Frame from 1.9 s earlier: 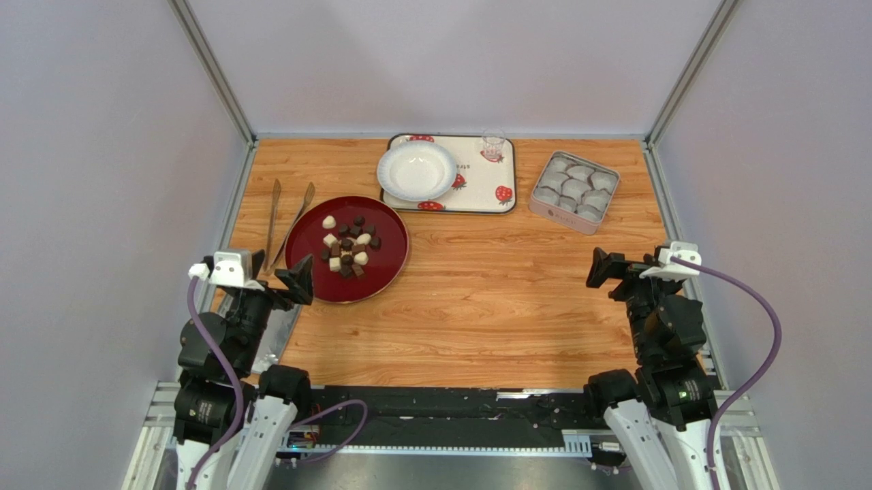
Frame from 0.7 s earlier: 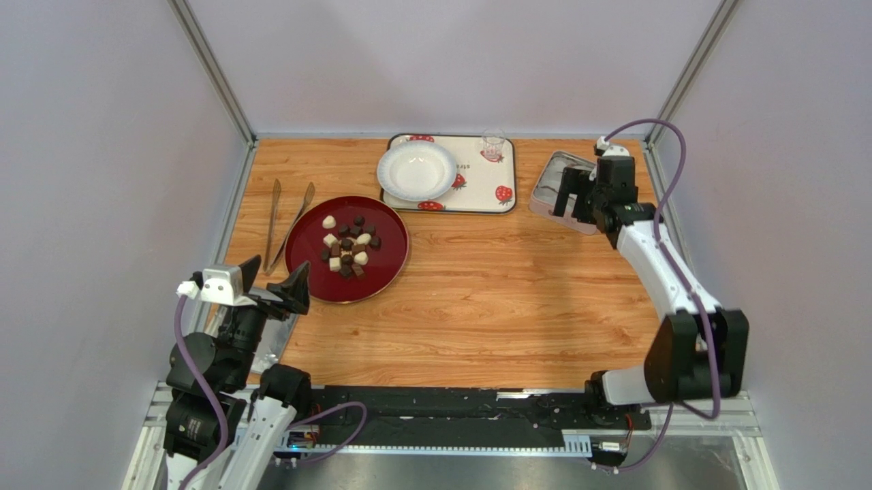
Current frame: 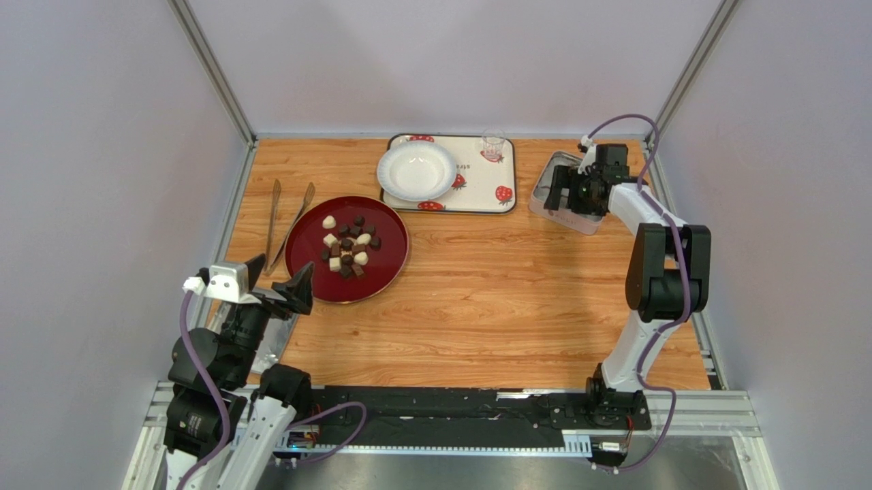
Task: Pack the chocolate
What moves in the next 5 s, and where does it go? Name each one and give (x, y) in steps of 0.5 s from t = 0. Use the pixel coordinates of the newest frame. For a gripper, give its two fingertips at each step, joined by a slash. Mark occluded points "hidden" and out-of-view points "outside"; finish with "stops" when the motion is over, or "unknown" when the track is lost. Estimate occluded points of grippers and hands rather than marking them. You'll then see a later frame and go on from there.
square tin with paper cups: (574, 192) (570, 218) (524, 253) (512, 259) (513, 255) (514, 255) (519, 249) stops
robot's left gripper: (266, 254)/(310, 260) (268, 254)/(312, 261) (268, 254)/(312, 262) (270, 253)/(314, 260) (278, 251)/(321, 258) (282, 249)/(324, 255) (301, 244)/(341, 247) (312, 242)/(351, 244) (303, 238)/(341, 233) (267, 220)/(302, 212) (259, 217)/(281, 211)
robot's right gripper: (548, 204)/(579, 209) (520, 228)/(552, 228) (453, 240)/(486, 234) (476, 249)/(512, 245) (498, 311)/(532, 309) (495, 297)/(532, 295) (514, 268)/(548, 275) (527, 244)/(562, 256) (537, 246)/(573, 255) (525, 262)/(560, 264) (521, 265)/(556, 266)

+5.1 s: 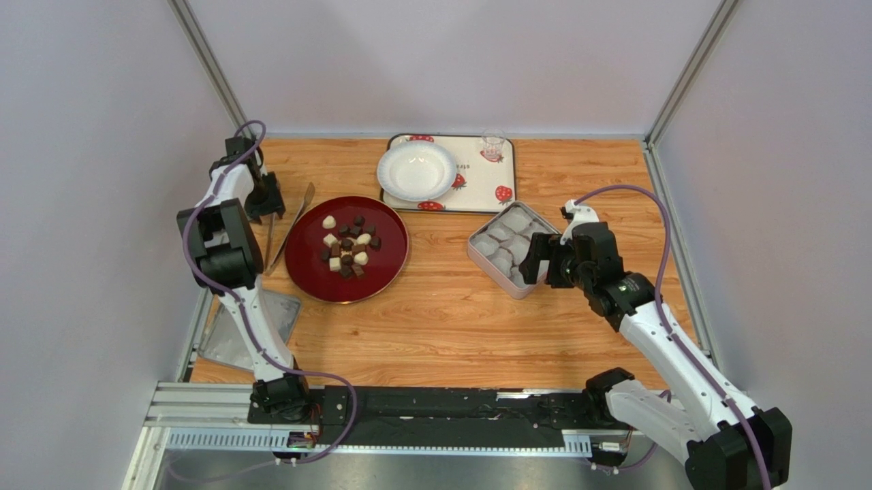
metal tongs: (283, 225) (278, 222) (261, 195) (313, 196) (402, 231) (438, 244) (452, 247) (455, 247) (459, 247) (464, 247) (469, 238)
robot's left gripper: (261, 223)/(279, 217) (267, 226)/(269, 226) (247, 201)/(247, 201) (294, 195)/(294, 195) (389, 233)/(389, 233) (428, 244)/(428, 244) (442, 247)/(442, 247) (445, 246)/(445, 246) (419, 229)/(436, 231) (422, 242)/(448, 253) (429, 246)/(457, 258)
robot's right gripper: (521, 266)/(556, 266) (521, 268)/(555, 268) (519, 268)/(553, 267) (508, 264)/(539, 265) (484, 240)/(505, 246) (462, 236)/(481, 243) (458, 235)/(470, 240) (463, 234)/(467, 236) (468, 234)/(472, 237) (476, 233)/(479, 236) (480, 226)/(483, 230)

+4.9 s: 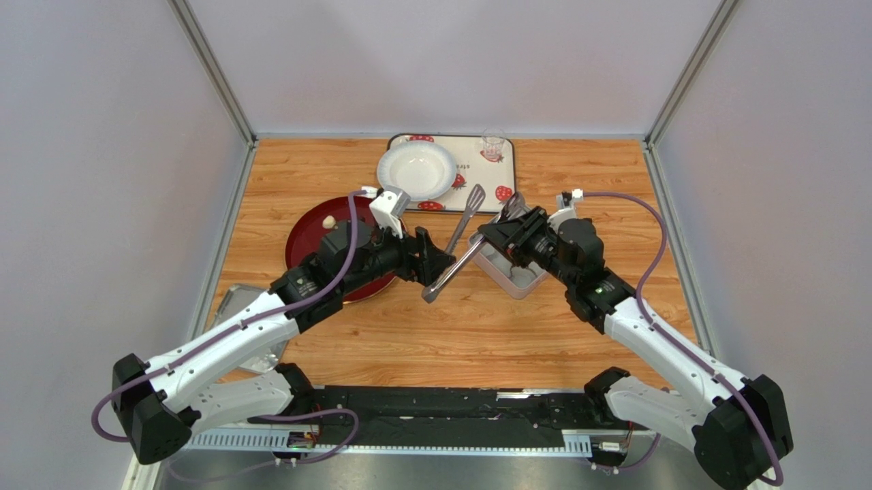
metal tongs: (469, 240) (471, 232) (471, 229) (470, 230) (470, 232) (470, 234) (458, 241) (415, 247) (375, 256) (351, 264) (346, 276)
robot's left gripper: (427, 245)/(455, 258) (440, 253)/(468, 262) (456, 254)/(478, 261) (455, 252)/(477, 259) (453, 247)/(474, 255) (458, 252)/(474, 259) (452, 258)/(462, 262) (407, 260)/(423, 262) (362, 273)/(380, 274) (345, 290)/(361, 289) (340, 306)/(355, 304)
robot's right gripper: (480, 227)/(483, 231) (482, 219)/(484, 223) (483, 216)/(485, 220) (482, 217)/(484, 222) (482, 218)/(483, 223) (482, 219)/(483, 224) (481, 223)/(489, 238) (502, 240)/(528, 249) (514, 251)/(545, 253) (513, 262)/(544, 263) (510, 268)/(542, 266)

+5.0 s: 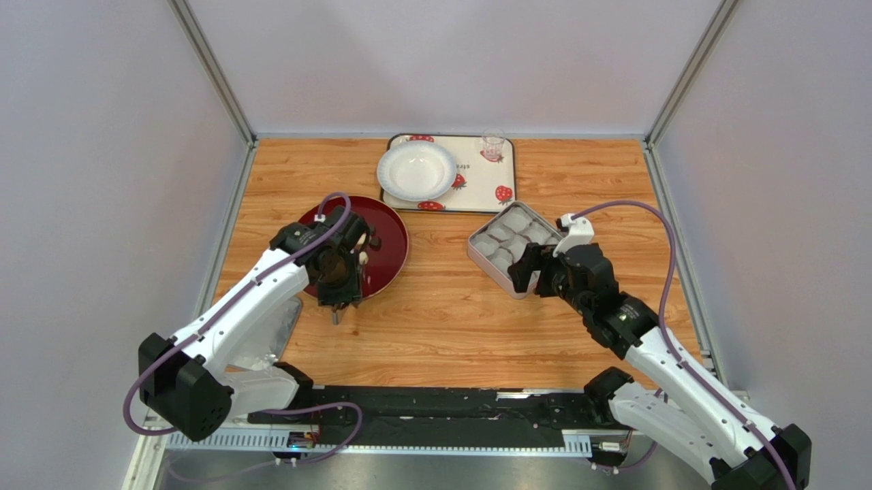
metal tongs: (346, 278) (350, 280) (349, 281) (375, 266) (456, 257) (483, 268) (484, 273) (484, 274) (469, 266) (437, 257) (375, 270)
brown chocolate piece: hidden hidden hidden (405, 231) (496, 237) (525, 262) (524, 274) (522, 281) stops
robot's left gripper: (340, 307)/(355, 305) (343, 308)/(359, 305) (347, 308)/(356, 306) (368, 281)/(377, 281) (448, 264)/(456, 268) (471, 277)/(477, 283) (470, 282)/(476, 288) (468, 282)/(476, 291) (472, 277)/(478, 283) (434, 261)/(442, 266) (363, 290)/(373, 291)
robot's right gripper: (510, 268)/(541, 266) (506, 271)/(538, 268) (506, 273)/(536, 269) (509, 271)/(540, 267) (537, 258)/(571, 258) (560, 257)/(596, 261) (561, 257)/(598, 261) (561, 258)/(597, 262) stops

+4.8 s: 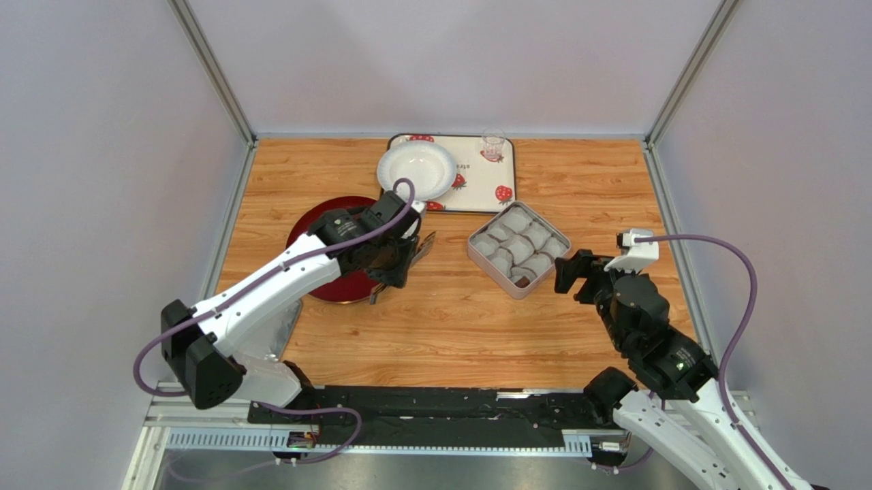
metal tongs: (403, 265) (340, 276) (334, 280) (336, 285) (337, 286) (340, 278) (377, 259) (449, 246) (501, 256) (508, 264) (509, 265)
dark chocolate piece: hidden hidden hidden hidden hidden hidden (394, 233) (477, 224) (535, 242) (540, 253) (541, 259)
robot's left gripper: (395, 280)/(404, 283) (338, 298)/(350, 297) (328, 306)/(345, 303) (327, 307)/(344, 305) (335, 314)/(347, 312) (337, 301)/(347, 299) (362, 277)/(372, 276) (446, 256)/(455, 259) (492, 270)/(501, 274) (497, 277)/(505, 281) (497, 279)/(506, 283)

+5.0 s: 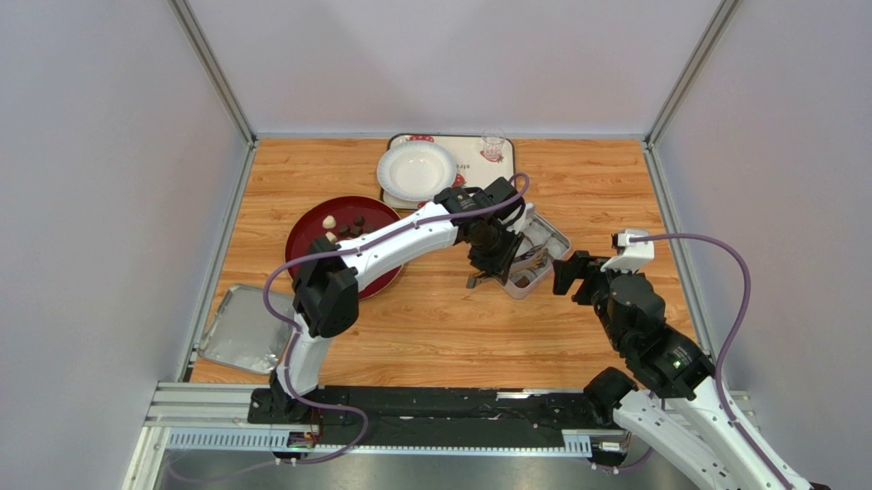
metal tongs: (510, 265) (510, 267) (510, 265) (511, 263) (508, 254) (442, 235) (386, 252) (350, 264) (350, 264) (354, 269) (357, 274)
robot's left gripper: (497, 280)/(506, 283) (496, 280)/(507, 286) (496, 278)/(507, 283) (496, 273)/(510, 280) (497, 267)/(507, 272) (437, 248)/(448, 250) (362, 282)/(374, 282) (343, 289)/(358, 288) (342, 288)/(359, 287) (345, 292)/(361, 292) (351, 299)/(361, 298)

